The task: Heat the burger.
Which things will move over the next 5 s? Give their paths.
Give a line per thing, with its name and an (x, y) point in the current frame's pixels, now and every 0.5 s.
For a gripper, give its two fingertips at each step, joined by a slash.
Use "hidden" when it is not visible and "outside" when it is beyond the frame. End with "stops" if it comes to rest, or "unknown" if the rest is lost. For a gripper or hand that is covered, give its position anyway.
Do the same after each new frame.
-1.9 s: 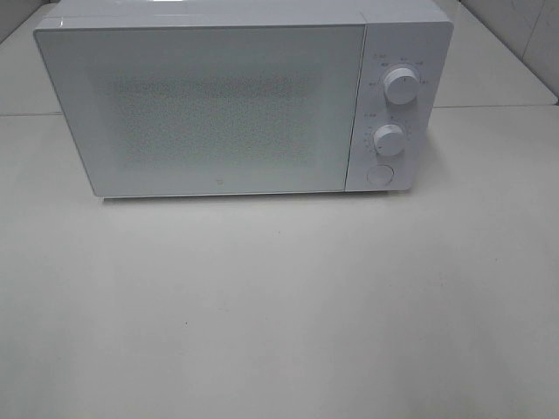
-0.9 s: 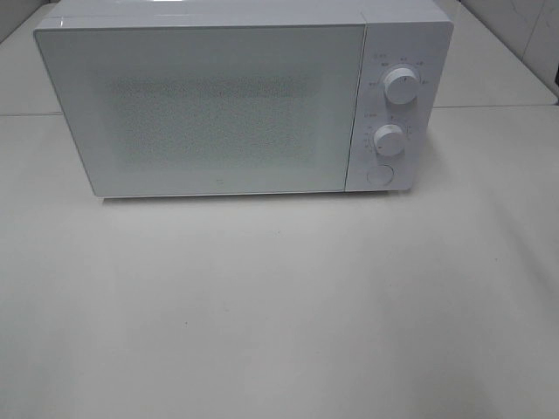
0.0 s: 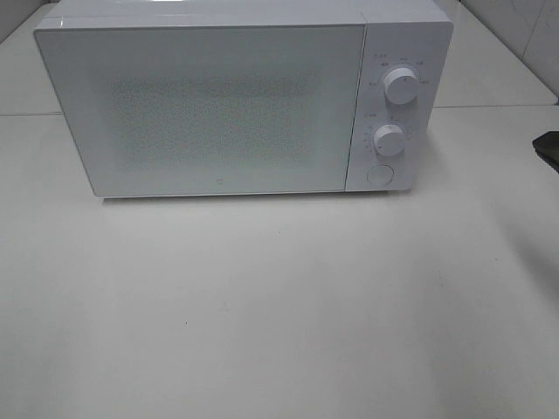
white microwave door: (210, 112) (210, 112) (210, 112) (210, 112) (210, 112) (210, 113) (211, 114) (204, 125) (164, 176) (129, 197) (128, 198)
right gripper: (533, 141)/(535, 148) (469, 173)/(471, 181) (424, 201)/(426, 208) (393, 184)/(395, 190) (386, 175)/(387, 181) (382, 173)/(383, 179) (378, 172)/(379, 178) (375, 170)/(375, 176) (374, 170)/(375, 176) (369, 168)/(370, 175) (349, 162)/(350, 168)

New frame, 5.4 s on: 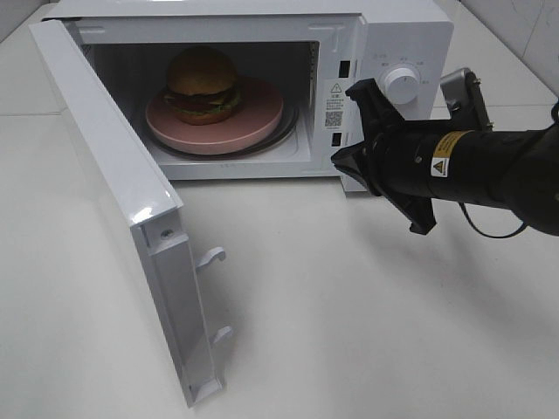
right gripper: (332, 157)/(334, 162) (392, 169)/(391, 175) (413, 184)/(417, 191) (409, 162)/(409, 170) (408, 150)/(407, 177) (408, 140)/(408, 191) (406, 132)/(407, 206) (338, 139)/(345, 214) (285, 131)/(293, 204) (255, 124)/(262, 194) (234, 108)/(239, 174)

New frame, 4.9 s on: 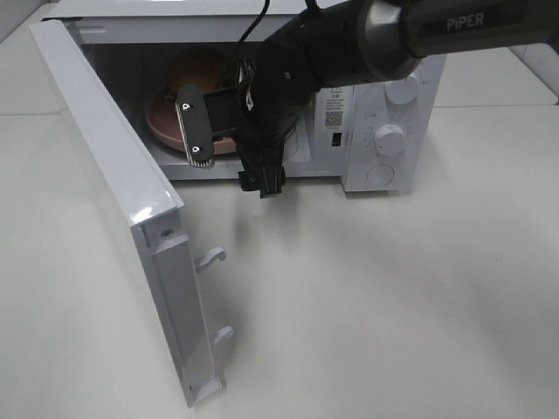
pink plate: (214, 114) (214, 114) (214, 114) (218, 114) (238, 113) (237, 120) (238, 127) (236, 140) (236, 150) (245, 159) (273, 171)
burger: (203, 86) (203, 86) (203, 86) (208, 85) (237, 84) (233, 89) (234, 97) (230, 109) (230, 119) (237, 122) (266, 130)
right gripper: (234, 110)/(239, 176) (232, 100)/(238, 164) (236, 116)/(240, 160) (239, 131)/(243, 156) (241, 141)/(242, 149) (237, 147)/(238, 155) (242, 155)/(244, 165) (245, 169)/(248, 179) (256, 179)/(259, 189) (279, 185)/(281, 195) (318, 200)/(321, 209)

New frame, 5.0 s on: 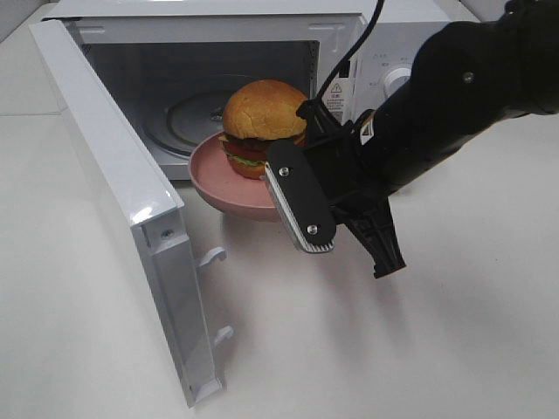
pink plate: (273, 171) (305, 188) (383, 192) (460, 196) (538, 204) (557, 206) (557, 218) hidden hidden hidden hidden
burger: (266, 130) (300, 141) (381, 140) (462, 139) (540, 149) (557, 146) hidden hidden hidden hidden hidden
right gripper: (318, 200)/(321, 209) (362, 218)/(364, 228) (425, 238)/(429, 253) (489, 259)/(494, 279) (543, 269)/(542, 288) outside outside outside outside (557, 281)/(557, 294) (557, 294)/(557, 307)

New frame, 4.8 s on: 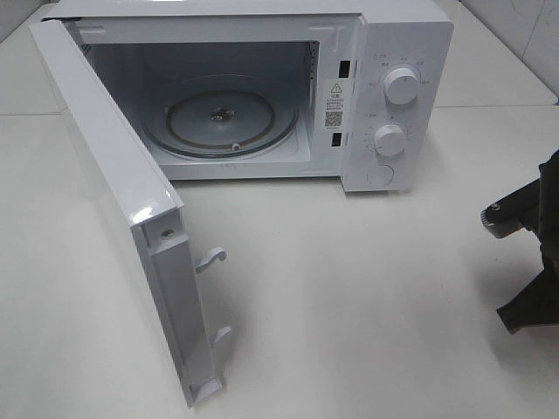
right gripper: (557, 292)/(557, 306) (557, 297)/(557, 310) (557, 284)/(556, 327) (557, 240)/(527, 282) (533, 274)/(497, 278) (547, 277)/(525, 272) outside outside outside outside outside

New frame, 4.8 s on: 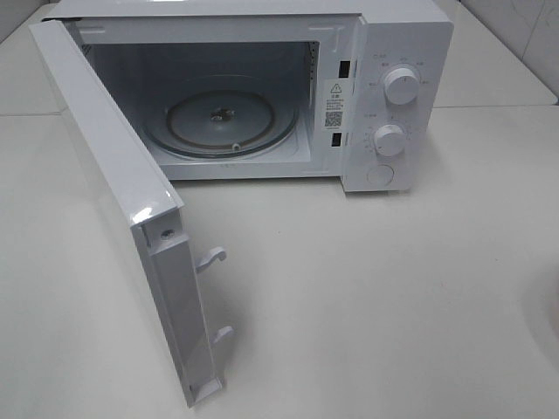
white microwave door: (127, 198) (127, 198) (127, 198) (127, 198) (127, 198) (127, 198) (127, 198) (141, 192) (176, 163) (208, 134) (210, 121)
left gripper: outside outside outside outside outside outside (8, 125)/(4, 171) (64, 124)/(55, 170) (113, 121)/(107, 163) (157, 117)/(157, 152) (204, 106)/(214, 133)

